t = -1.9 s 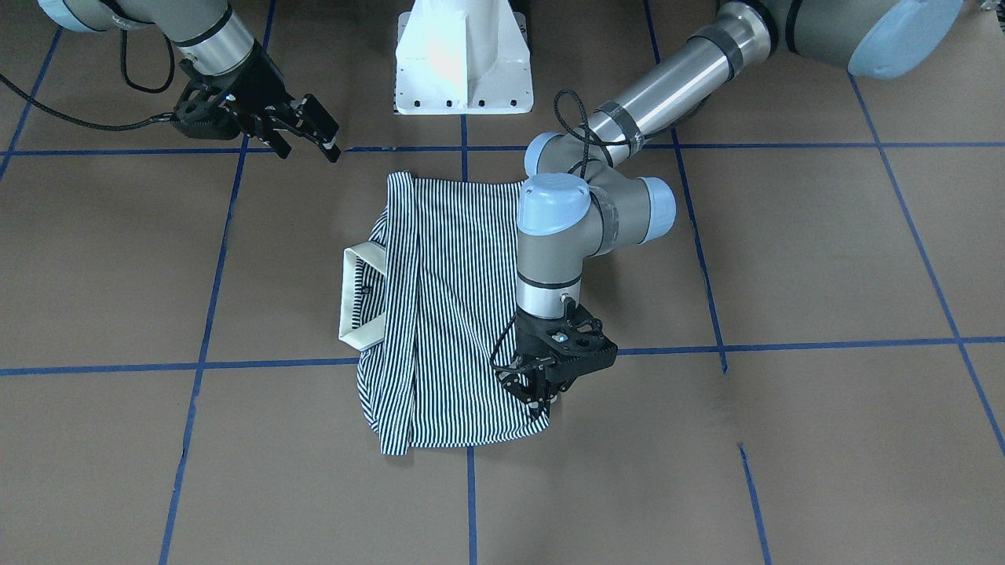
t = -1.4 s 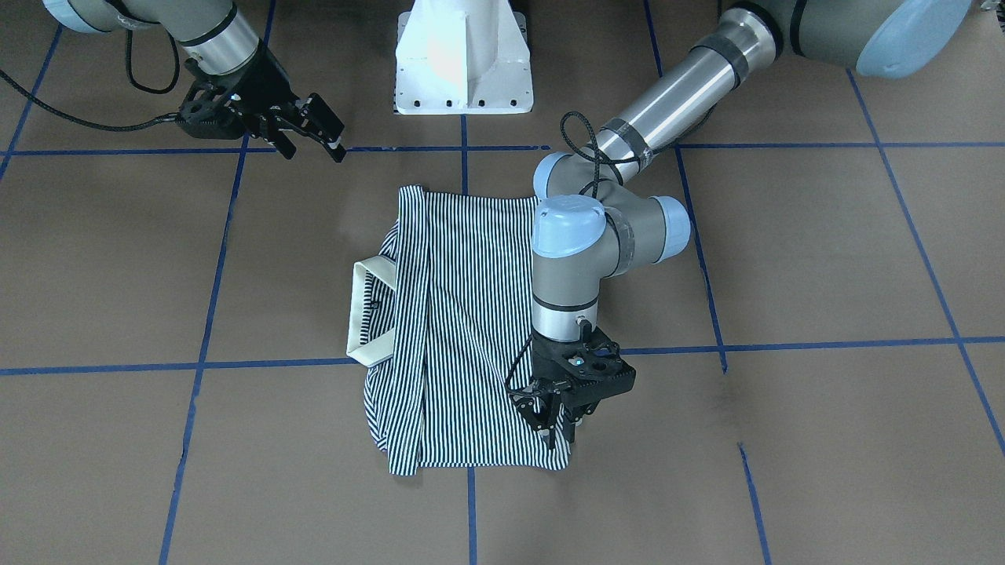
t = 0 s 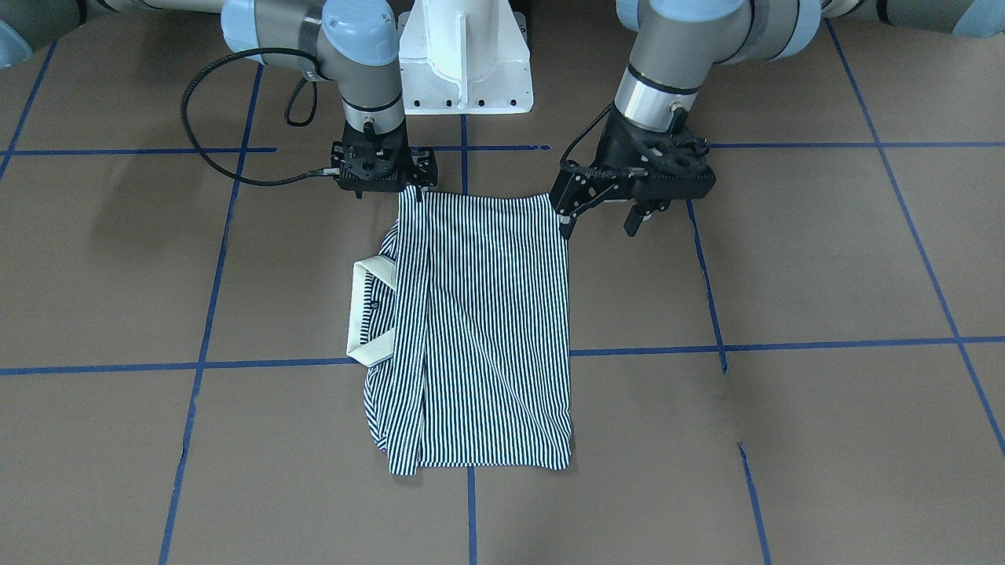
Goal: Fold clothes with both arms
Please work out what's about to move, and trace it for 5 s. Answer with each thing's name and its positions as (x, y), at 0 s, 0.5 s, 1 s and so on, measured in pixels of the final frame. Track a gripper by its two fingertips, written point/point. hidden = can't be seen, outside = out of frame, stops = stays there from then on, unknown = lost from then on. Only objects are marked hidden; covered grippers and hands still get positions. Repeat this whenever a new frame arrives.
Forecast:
robot's left gripper: (625, 234)/(565, 236) (643, 200)/(583, 200) (643, 198)/(584, 199) (641, 197)/(582, 197) (636, 194)/(576, 193) (624, 189)/(564, 187) (619, 188)/(559, 185) stops
robot's right gripper: (417, 199)/(363, 196) (439, 212)/(387, 208) (433, 212)/(382, 207) (424, 211)/(374, 205) (412, 212)/(361, 206) (376, 213)/(323, 207) (380, 210)/(325, 208) (415, 229)/(362, 231) (417, 237)/(364, 240) (414, 240)/(362, 242) (407, 243)/(355, 244)

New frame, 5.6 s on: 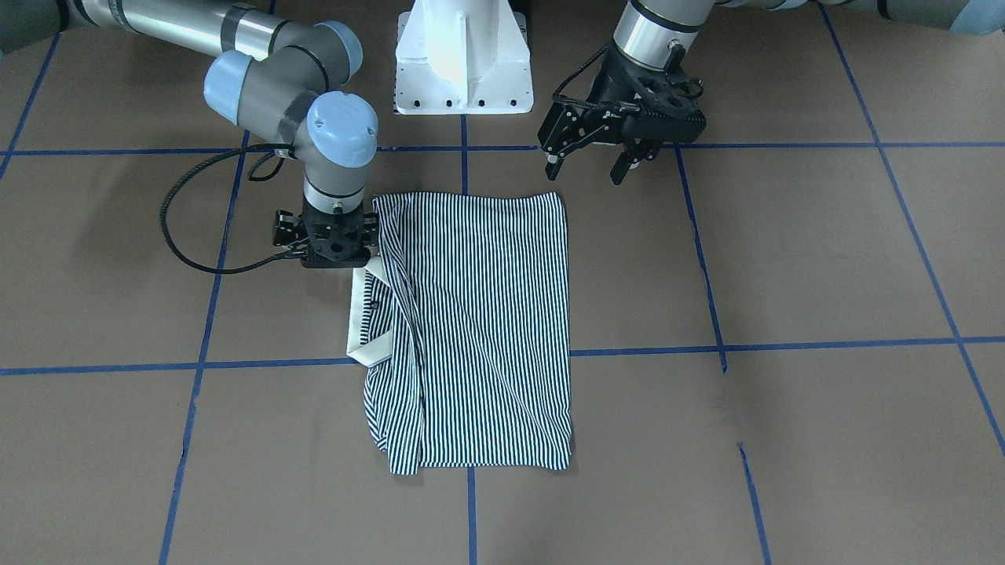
robot's right gripper: (354, 254)/(298, 254) (370, 265)/(312, 267) (418, 294)/(362, 299) (417, 293)/(363, 298) (398, 300)/(343, 304) (307, 307)/(245, 317) (334, 340)/(271, 351) (400, 376)/(337, 388) (422, 389)/(362, 402) (417, 389)/(358, 401) (400, 395)/(341, 408)

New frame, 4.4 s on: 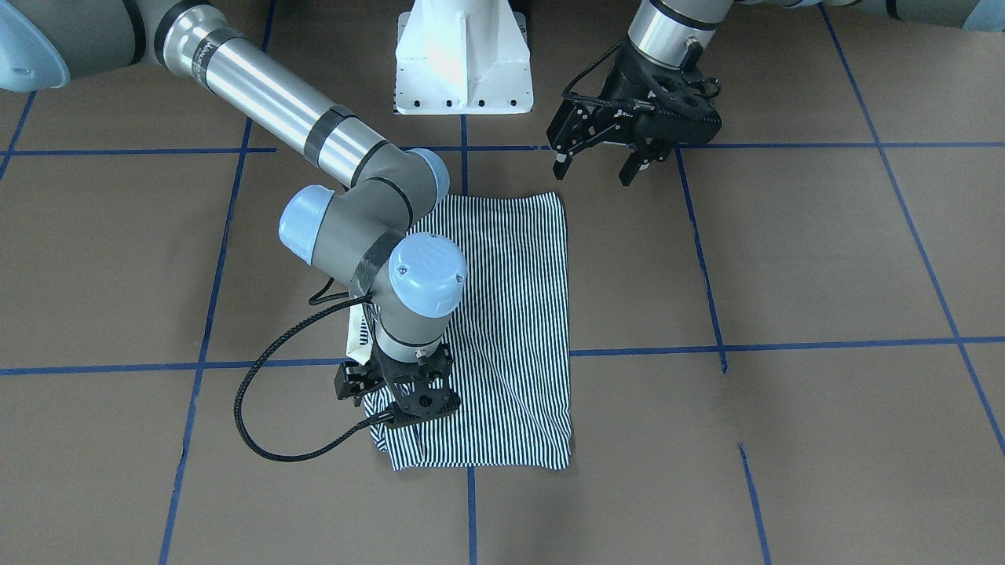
robot's left gripper: (620, 182)/(558, 175) (618, 181)/(558, 174) (619, 180)/(558, 173) (618, 186)/(558, 183) (580, 189)/(530, 200) (572, 198)/(530, 218) (570, 201)/(533, 221) (569, 205)/(535, 223) (551, 211)/(542, 215) (541, 206)/(539, 207) (544, 194)/(542, 195)
robot's right gripper: (418, 388)/(360, 401) (403, 394)/(344, 406) (326, 440)/(259, 458) (339, 428)/(268, 447) (365, 317)/(298, 325) (390, 275)/(327, 277) (392, 273)/(329, 275) (391, 273)/(328, 274) (389, 273)/(326, 275) (389, 270)/(326, 271) (416, 228)/(361, 216)

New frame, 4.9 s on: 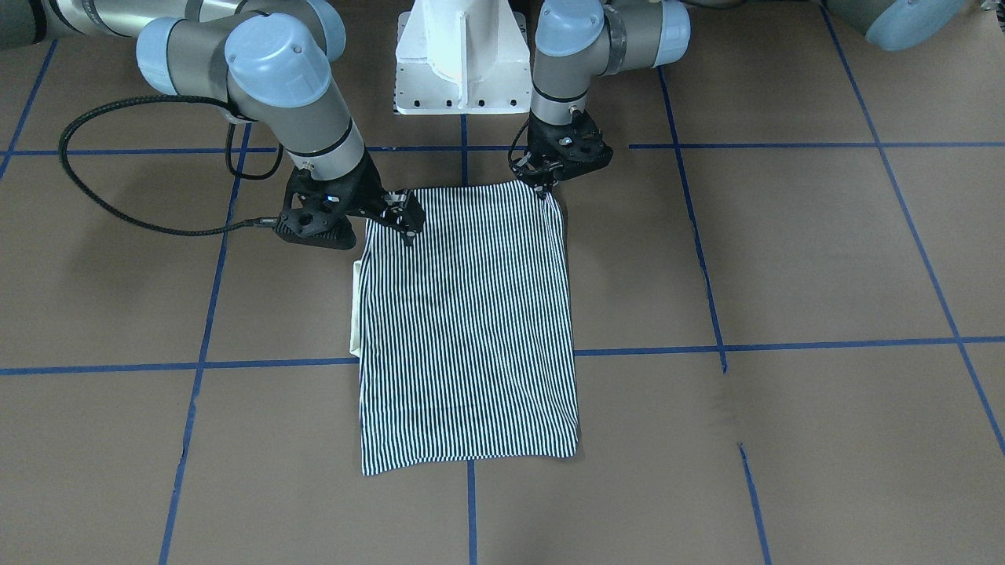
striped shirt with white collar: (466, 326) (467, 323) (468, 321) (469, 321) (470, 320) (470, 320) (470, 318) (470, 316) (470, 315) (472, 291) (475, 265)
robot's left gripper: (543, 197)/(541, 198) (546, 192)/(544, 193) (542, 191)/(540, 191) (539, 189)/(537, 189) (539, 188)/(537, 189) (538, 187)/(536, 188) (538, 187)/(536, 187) (537, 186)/(535, 187) (535, 185)/(533, 186) (520, 148)/(518, 148) (514, 125)/(512, 125)
robot's right gripper: (408, 243)/(349, 236) (436, 196)/(391, 174) (441, 201)/(405, 172) (435, 217)/(401, 187) (432, 221)/(399, 191) (427, 220)/(399, 192) (420, 214)/(406, 201) (423, 207)/(417, 202) (423, 205)/(421, 204) (421, 174)/(419, 172) (426, 150)/(424, 148)

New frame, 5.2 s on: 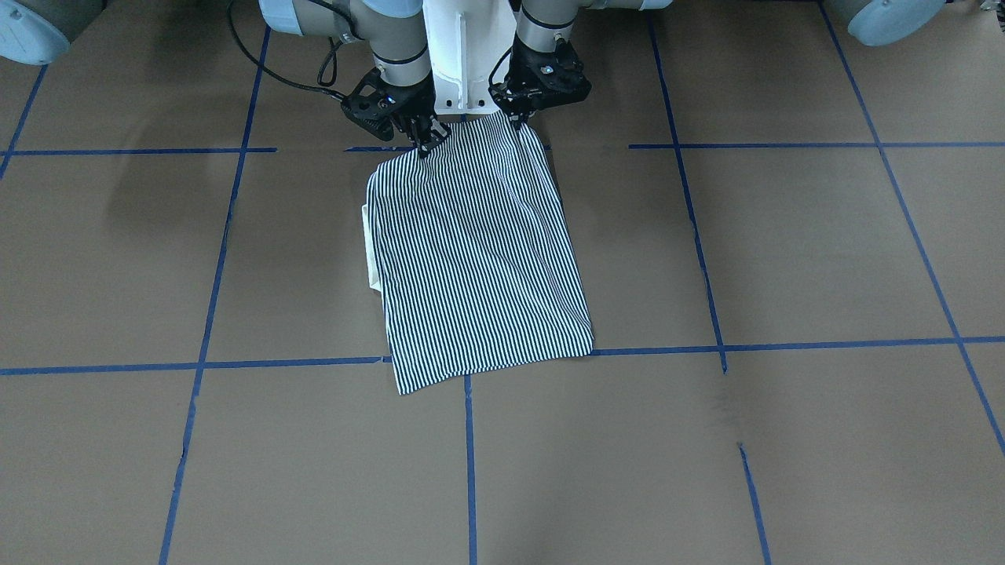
striped shirt with white collar: (476, 257) (478, 263) (479, 274) (478, 298) (477, 315) stops
robot's left gripper: (518, 128)/(516, 129) (530, 150)/(528, 151) (540, 170)/(538, 170) (601, 297)/(593, 301) (686, 360)/(641, 383) (674, 356)/(626, 379) (672, 353)/(624, 377) (671, 352)/(623, 375) (663, 341)/(615, 363) (662, 341)/(614, 361) (724, 339)/(668, 350)
robot's right gripper: (425, 156)/(423, 154) (425, 184)/(422, 183) (434, 209)/(431, 208) (436, 326)/(432, 324) (415, 434)/(385, 420) (415, 426)/(356, 404) (458, 357)/(397, 352) (449, 342)/(392, 347) (427, 368)/(371, 376) (364, 443)/(299, 458) (243, 439)/(161, 458)

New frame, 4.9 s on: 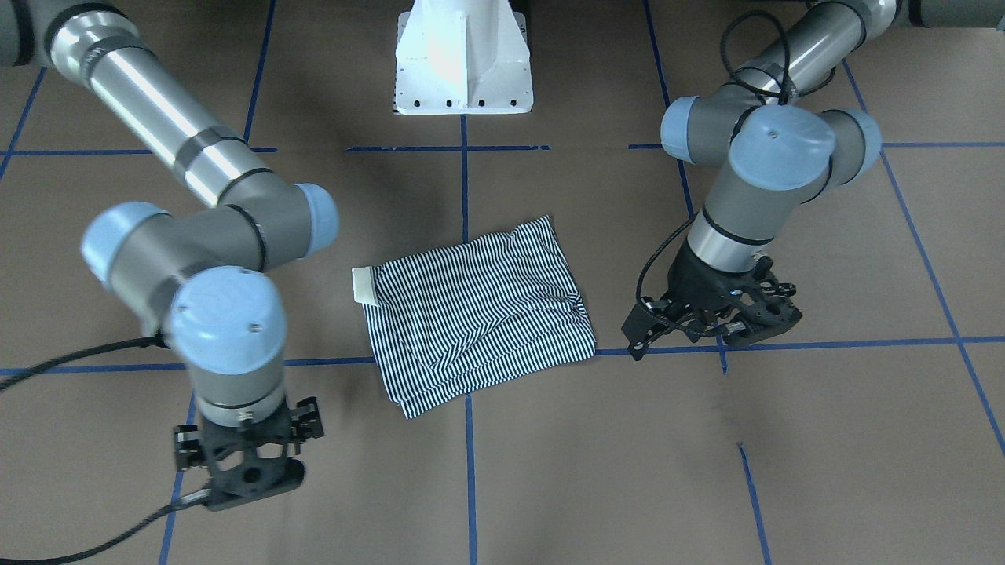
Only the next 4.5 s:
robot's left gripper: (689, 340)/(636, 355) (875, 346)/(806, 345) outside/(1003, 301) outside outside outside outside outside stops
robot's right gripper: (296, 449)/(220, 469) (55, 361)/outside outside outside outside outside outside outside outside outside

